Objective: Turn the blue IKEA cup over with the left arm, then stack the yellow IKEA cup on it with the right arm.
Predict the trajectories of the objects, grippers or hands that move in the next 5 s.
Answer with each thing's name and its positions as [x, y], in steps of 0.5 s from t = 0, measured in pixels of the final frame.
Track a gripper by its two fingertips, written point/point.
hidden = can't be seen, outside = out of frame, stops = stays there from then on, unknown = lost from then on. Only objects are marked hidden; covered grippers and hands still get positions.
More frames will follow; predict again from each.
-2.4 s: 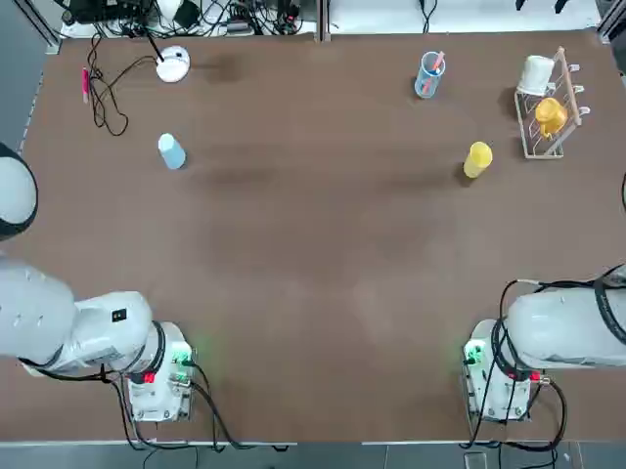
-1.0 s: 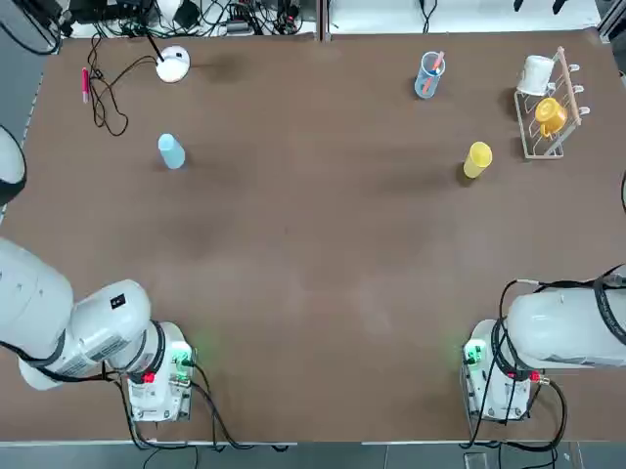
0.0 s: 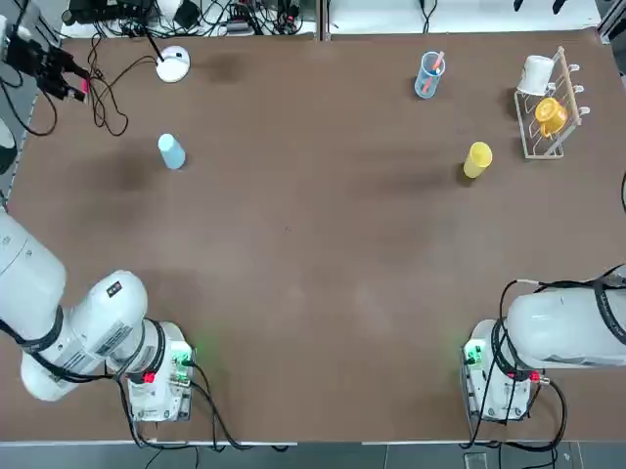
light blue plastic cup: [172, 151] [172, 151] [172, 151] [172, 151] [172, 151] [172, 151] [172, 151] [172, 147] [171, 136] [167, 121] [172, 107]
left gripper: [88, 73]/[84, 99] [132, 104]/[125, 130] [149, 113]/[141, 140] [158, 129]/[151, 156] [163, 136]/[156, 164] [167, 136]/[162, 163] [173, 137]/[168, 164] [175, 133]/[172, 160] [174, 123]/[171, 148] [170, 107]/[167, 134] [175, 94]/[172, 120]

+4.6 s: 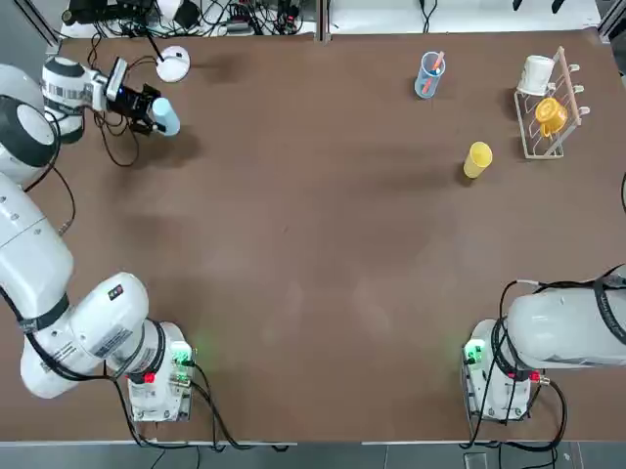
light blue plastic cup: [165, 116] [174, 105] [193, 93] [219, 79] [244, 79] [268, 99] [291, 120] [303, 134] [308, 140] [313, 146] [318, 152]
left gripper: [168, 103]/[164, 130] [177, 92]/[173, 118] [195, 81]/[192, 106] [220, 69]/[216, 94] [245, 70]/[240, 95] [271, 90]/[264, 114] [293, 111]/[290, 137] [306, 125]/[298, 147] [313, 132]/[304, 152] [320, 138]/[309, 158] [327, 145]/[315, 163]

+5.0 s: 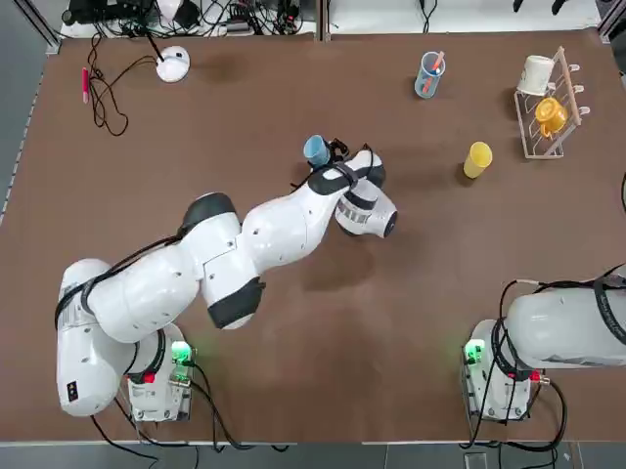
left gripper: [327, 145]/[315, 163] [327, 145]/[315, 164] [327, 145]/[315, 165] [328, 142]/[316, 163] [328, 127]/[319, 153] [328, 112]/[323, 143] [235, 12]/[256, 29] outside outside outside outside
right gripper: [515, 12]/[555, 14] [515, 12]/[555, 14] [515, 12]/[555, 15] [516, 13]/[555, 16] [516, 13]/[555, 16] [516, 13]/[556, 16] [521, 13]/[560, 16] [519, 23]/[557, 24] [517, 43]/[552, 42] [515, 63]/[547, 59] [506, 97]/[534, 93]

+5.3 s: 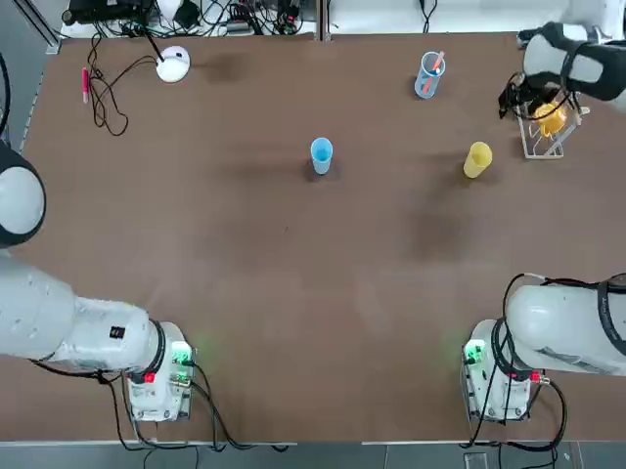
yellow plastic cup: [477, 159] [477, 159] [477, 159] [477, 159] [477, 159] [477, 159] [477, 158] [477, 156] [475, 152] [467, 141] [454, 129]
right gripper: [501, 118]/[526, 114] [498, 129]/[525, 126] [488, 143]/[515, 141] [485, 148]/[511, 145] [487, 146]/[502, 143] [485, 147]/[495, 145] [484, 149]/[492, 148] [483, 152]/[489, 151] [481, 151]/[486, 151] [473, 140]/[478, 139] [461, 128]/[466, 127]

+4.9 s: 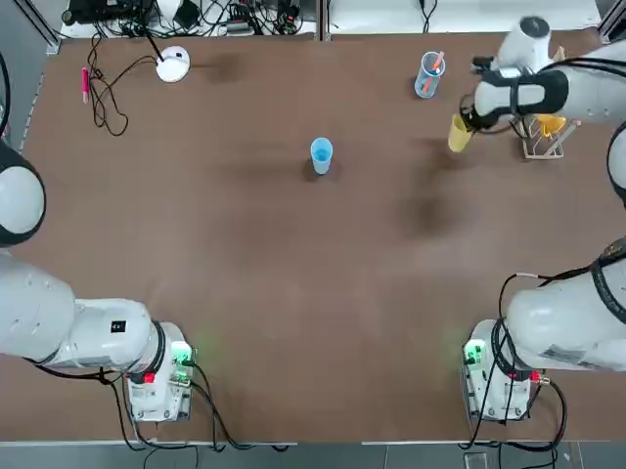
yellow plastic cup: [461, 132] [426, 117] [391, 102] [365, 98] [351, 110] [336, 123] [329, 131] [326, 134] [325, 136] [319, 148] [320, 151]
right gripper: [468, 131]/[472, 130] [433, 117]/[438, 116] [399, 102]/[404, 103] [373, 99]/[378, 100] [358, 111]/[363, 111] [343, 122]/[347, 123] [336, 129]/[340, 130] [332, 131]/[337, 132] [331, 132]/[336, 133] [327, 133]/[343, 133] [327, 127]/[347, 126]

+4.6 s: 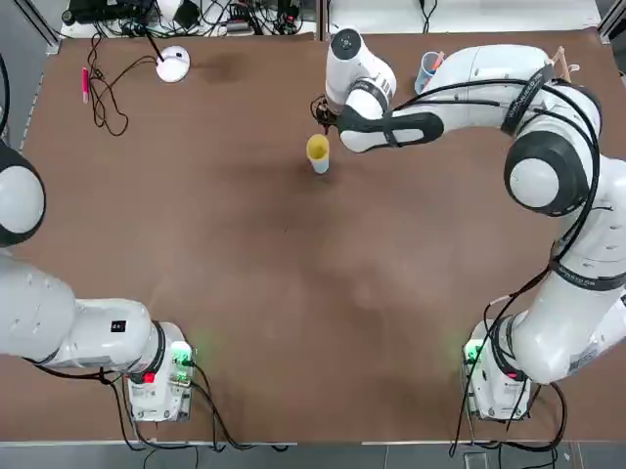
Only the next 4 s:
right gripper: [326, 134]/[344, 133] [328, 125]/[348, 125] [336, 112]/[357, 112] [367, 87]/[391, 88] [403, 76]/[432, 76] [445, 56]/[476, 57] [501, 30]/[535, 30] [526, 16]/[563, 17] [540, 8]/[579, 10]

